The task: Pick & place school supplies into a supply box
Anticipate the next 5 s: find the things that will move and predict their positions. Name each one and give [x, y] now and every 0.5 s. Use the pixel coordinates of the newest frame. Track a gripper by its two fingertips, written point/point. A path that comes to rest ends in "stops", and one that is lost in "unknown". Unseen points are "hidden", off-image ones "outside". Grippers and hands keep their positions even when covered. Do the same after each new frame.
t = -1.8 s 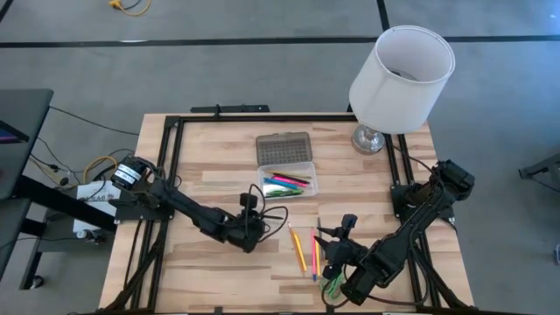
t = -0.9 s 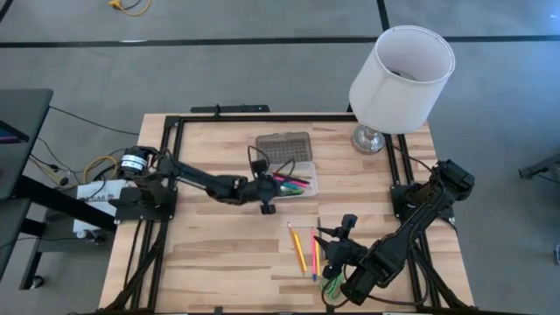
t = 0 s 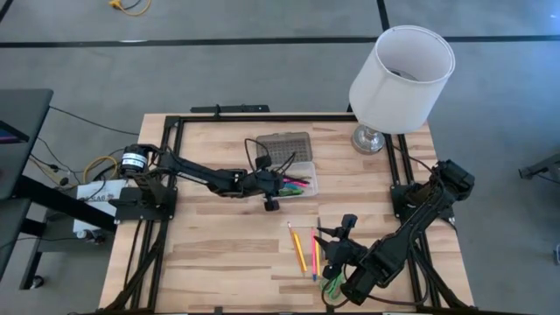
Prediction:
robot's left gripper: [284, 178]/[285, 182] [284, 183]/[284, 189] [263, 223]/[261, 229] [257, 223]/[255, 228] [258, 219]/[256, 225] [258, 220]/[256, 225] [257, 220]/[256, 226] [256, 225]/[255, 231] stops
robot's right gripper: [315, 236]/[317, 229] [315, 236]/[318, 229] [311, 232]/[315, 225] [317, 226]/[322, 222] [319, 233]/[325, 229] [320, 233]/[325, 229] [321, 235]/[326, 231] [326, 238]/[332, 234] stops

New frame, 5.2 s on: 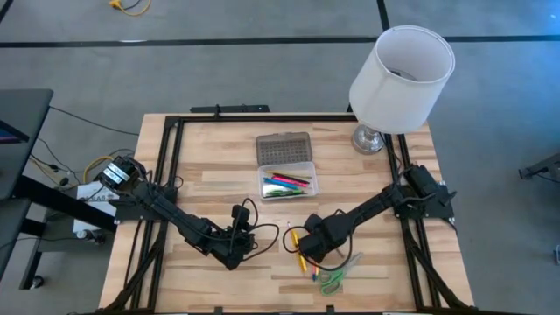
robot's left gripper: [256, 228]/[255, 233] [255, 228]/[254, 234] [255, 228]/[254, 234] [255, 228]/[254, 234] [255, 228]/[254, 234] [254, 228]/[253, 234] [246, 226]/[245, 232] [240, 229]/[239, 235] [240, 229]/[239, 234] [247, 230]/[246, 236] [262, 242]/[260, 247]
robot's right gripper: [327, 239]/[329, 236] [327, 238]/[328, 238] [325, 233]/[326, 232] [324, 220]/[324, 220] [322, 217]/[322, 217] [304, 216]/[304, 216] [288, 186]/[288, 186] [286, 179]/[287, 178] [285, 179]/[287, 174] [287, 197]/[289, 191] [300, 220]/[301, 213]

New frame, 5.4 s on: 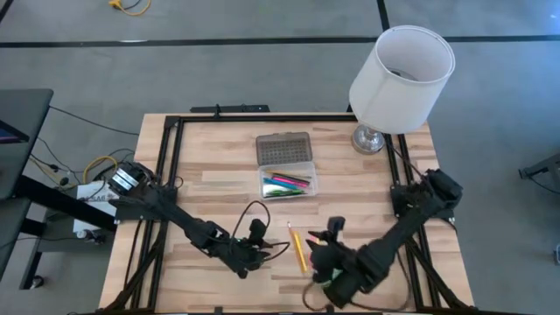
orange pencil: [296, 248] [296, 248] [296, 248] [296, 248] [279, 242] [237, 237] [211, 242] hidden hidden hidden hidden
robot's left gripper: [273, 247]/[271, 252] [286, 242]/[283, 248] [295, 230]/[294, 236] [295, 229]/[294, 235] [285, 229]/[284, 235] [262, 224]/[260, 230] [248, 217]/[248, 223] [197, 214]/[200, 219] [186, 220]/[189, 225] [191, 223]/[193, 228] [195, 223]/[197, 228]
robot's right gripper: [307, 239]/[309, 232] [319, 251]/[322, 244] [320, 251]/[323, 244] [320, 251]/[322, 244] [320, 252]/[322, 245] [319, 252]/[322, 245] [319, 252]/[322, 245] [315, 245]/[318, 238] stops

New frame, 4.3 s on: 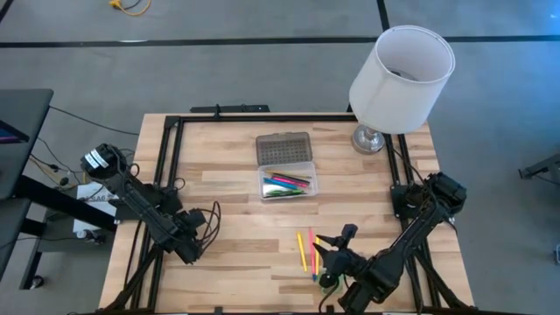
robot's left gripper: [189, 222]/[191, 227] [195, 223]/[197, 229] [197, 222]/[199, 227] [199, 225]/[201, 230] [192, 223]/[198, 231] [193, 226]/[198, 234] [188, 235]/[193, 244] [189, 239]/[191, 243] [192, 239]/[192, 239] [199, 231]/[199, 231] [202, 228]/[202, 229]

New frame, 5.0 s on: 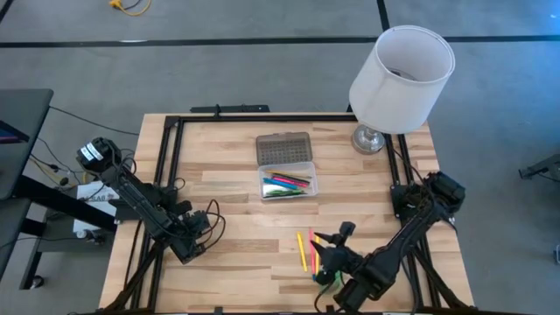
robot's left gripper: [202, 228]/[202, 229] [213, 231]/[213, 231] [240, 210]/[240, 210] [267, 184]/[267, 184] [283, 171]/[283, 171] [283, 172]/[284, 173] [283, 174]/[284, 180] [263, 209]/[263, 216] [248, 228]/[248, 235] stops
robot's right gripper: [311, 240]/[314, 233] [310, 236]/[313, 229] [310, 236]/[313, 230] [310, 236]/[313, 230] [310, 237]/[313, 230] [310, 238]/[313, 231] [311, 239]/[314, 232] [310, 245]/[313, 239] [301, 241]/[305, 235] [300, 246]/[304, 241] [299, 248]/[303, 243]

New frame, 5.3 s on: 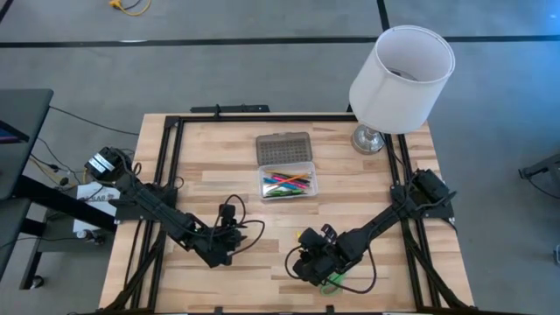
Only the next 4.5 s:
robot's right gripper: [300, 251]/[304, 246] [300, 253]/[304, 248] [299, 249]/[303, 244] [300, 247]/[304, 242] [300, 242]/[303, 239] [302, 241]/[304, 238] [302, 238]/[303, 236] [298, 237]/[298, 235] [295, 231]/[295, 229] [293, 229]/[294, 228]

